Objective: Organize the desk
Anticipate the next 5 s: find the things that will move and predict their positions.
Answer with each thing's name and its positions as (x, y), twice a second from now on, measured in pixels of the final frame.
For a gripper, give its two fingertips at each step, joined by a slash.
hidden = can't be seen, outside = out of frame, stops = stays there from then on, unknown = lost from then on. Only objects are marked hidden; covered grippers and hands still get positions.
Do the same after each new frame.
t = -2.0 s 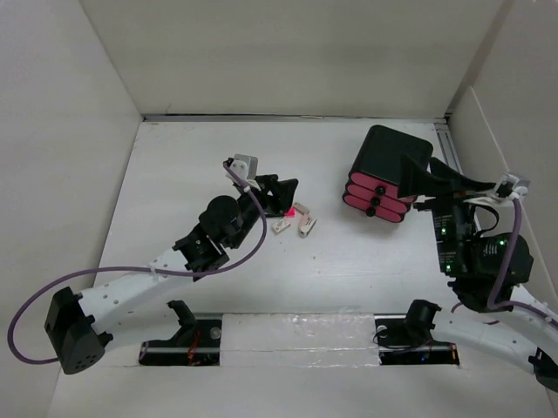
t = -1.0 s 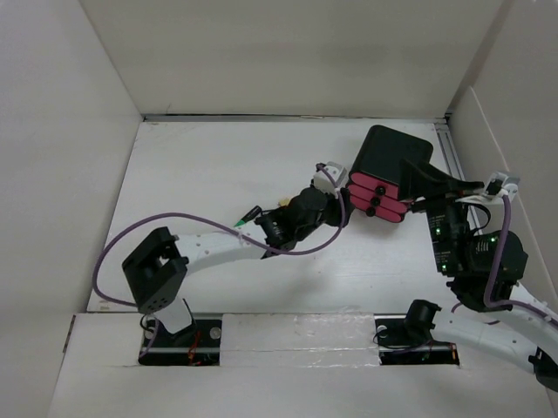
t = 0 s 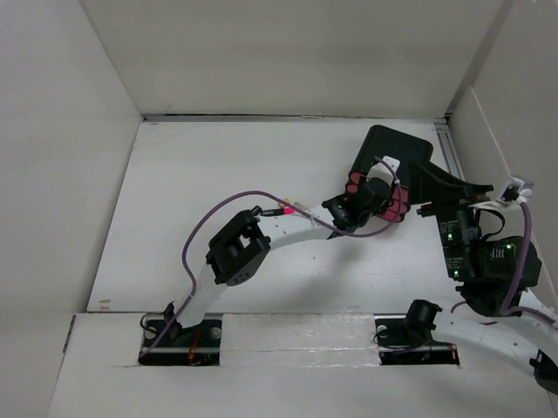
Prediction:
pink top drawer: (382, 184) (382, 184) (381, 184) (373, 193) (366, 199) (363, 203) stops
robot's left gripper: (374, 191)/(383, 194) (376, 188)/(383, 191) (374, 191)/(380, 194) (363, 204)/(368, 206) (355, 212)/(360, 215) (347, 214)/(359, 221) (320, 202)/(340, 209) (298, 219)/(318, 224) (296, 228)/(313, 233) (305, 224)/(312, 226) (288, 230)/(294, 232)
robot's right gripper: (411, 158)/(424, 159) (403, 158)/(417, 158) (396, 157)/(411, 157) (390, 157)/(405, 157) (390, 157)/(405, 157) (390, 157)/(405, 157) (384, 157)/(400, 157) (377, 161)/(380, 161) (365, 167)/(376, 166) (362, 167)/(373, 166) (361, 169)/(372, 167)

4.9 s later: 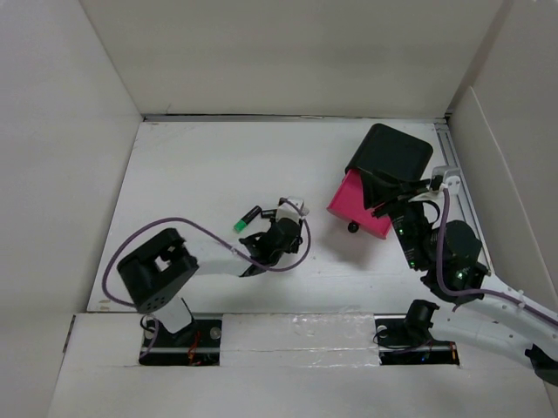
small pink and white stapler: hidden (310, 196) (344, 198) (357, 205) (356, 210) (356, 210) (356, 210) (356, 210) (356, 210) hidden (356, 210)
small white staple box: hidden hidden hidden hidden (281, 226) hidden hidden hidden (326, 185) (373, 198) (373, 214)
robot's left gripper: (290, 232)/(296, 233) (304, 199)/(311, 201) (349, 194)/(355, 196) (350, 196)/(362, 201) (286, 193)/(307, 197) (263, 226)/(283, 229) (273, 220)/(289, 224) (281, 227)/(286, 229) (310, 188)/(315, 190) (372, 202)/(376, 204) (360, 196)/(370, 201)
robot's right gripper: (361, 169)/(372, 167) (364, 170)/(375, 168) (372, 173)/(382, 172) (373, 173)/(383, 172) (369, 173)/(375, 172) (360, 174)/(373, 172) (358, 173)/(371, 172) (358, 173)/(371, 171) (365, 174)/(376, 173) (413, 179)/(415, 179) (400, 179)/(402, 179)

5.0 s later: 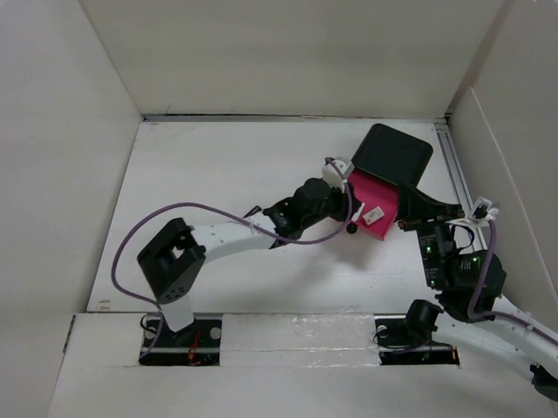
pink top drawer: (363, 203) (363, 203) (363, 203) (363, 202) (368, 196) (376, 187) (380, 182) stops
robot's left gripper: (354, 199)/(358, 202) (325, 225)/(336, 231) (344, 228)/(353, 233) (349, 231)/(352, 233) (353, 225)/(356, 226) (368, 206)/(370, 207) (372, 195)/(374, 196) (360, 191)/(378, 198) (361, 194)/(375, 199) (366, 197)/(380, 203) (372, 196)/(378, 198)
robot's right gripper: (400, 179)/(401, 179) (377, 176)/(379, 176) (366, 176)/(374, 176) (366, 176)/(374, 176) (368, 177)/(375, 176) (372, 177)/(379, 177) (375, 177)/(382, 176) (375, 177)/(382, 176) (373, 177)/(380, 176) stops

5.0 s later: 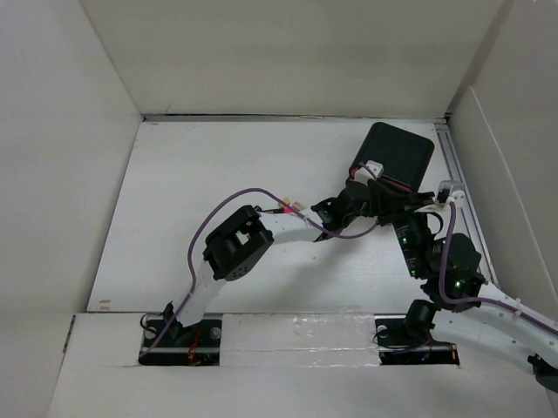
robot's left gripper: (372, 196)/(377, 198) (369, 200)/(373, 202) (357, 212)/(362, 214) (351, 220)/(355, 222) (342, 217)/(357, 225) (306, 198)/(323, 203) (290, 203)/(306, 206) (293, 204)/(310, 207) (293, 203)/(313, 207) (289, 203)/(310, 208) (292, 203)/(308, 208)

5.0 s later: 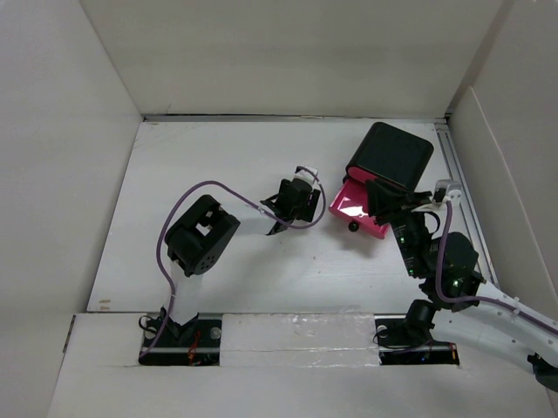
robot's left gripper: (292, 203)/(308, 208) (295, 204)/(306, 207) (294, 202)/(305, 205) (300, 196)/(310, 199) (336, 184)/(345, 187) (323, 209)/(337, 216) (305, 278)/(321, 297) (299, 283)/(313, 297) (318, 292)/(319, 293) (314, 249)/(316, 250) (360, 193)/(372, 199)

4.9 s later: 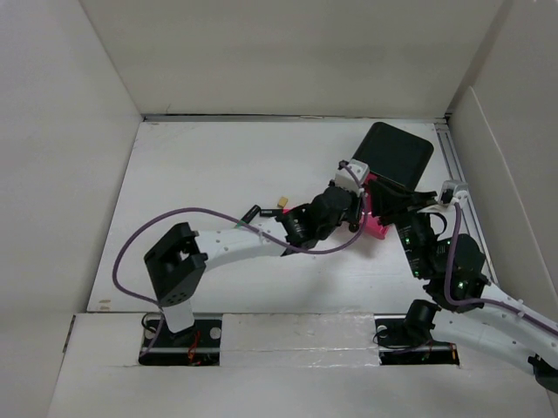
small tan eraser: (282, 201) (282, 201) hidden hidden hidden hidden hidden (344, 214) hidden hidden hidden
robot's left gripper: (359, 196)/(363, 198) (341, 193)/(359, 200) (266, 195)/(283, 193) (275, 195)/(290, 196) (281, 198)/(283, 198) (318, 175)/(321, 175) (347, 190)/(360, 194) (342, 211)/(343, 211) (346, 241)/(358, 248) (348, 228)/(357, 233) (353, 226)/(358, 229)
robot's right gripper: (369, 177)/(377, 176) (369, 177)/(377, 176) (362, 178)/(370, 177) (358, 178)/(366, 177) (356, 179)/(365, 177) (355, 179)/(363, 178) (359, 178)/(366, 177) (358, 178)/(361, 178) (350, 180)/(360, 178) stops

